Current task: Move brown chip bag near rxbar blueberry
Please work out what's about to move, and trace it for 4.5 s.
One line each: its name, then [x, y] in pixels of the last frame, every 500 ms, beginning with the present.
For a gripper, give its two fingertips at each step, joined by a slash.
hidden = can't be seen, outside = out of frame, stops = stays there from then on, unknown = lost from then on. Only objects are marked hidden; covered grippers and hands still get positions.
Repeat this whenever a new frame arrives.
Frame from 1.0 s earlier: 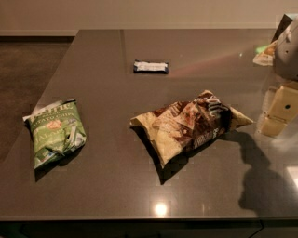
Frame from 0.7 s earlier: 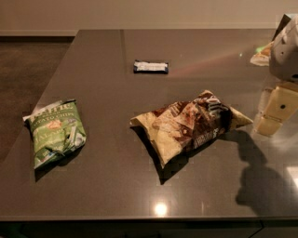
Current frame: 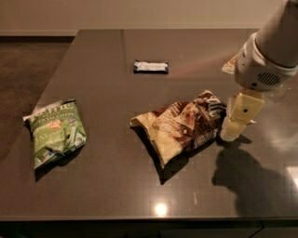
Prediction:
brown chip bag: [187, 125] [187, 125] [187, 125] [187, 120] [185, 111] [187, 94] [188, 78] [192, 66] [197, 62] [195, 68]
robot gripper: [226, 139]/[223, 70] [213, 139]/[210, 78] [205, 136]/[203, 84] [200, 120]/[198, 95] [198, 107]/[197, 97] [198, 90]/[197, 80] [198, 73]/[197, 64] [200, 63]/[199, 55] [203, 59]/[203, 52] [202, 61]/[201, 53]

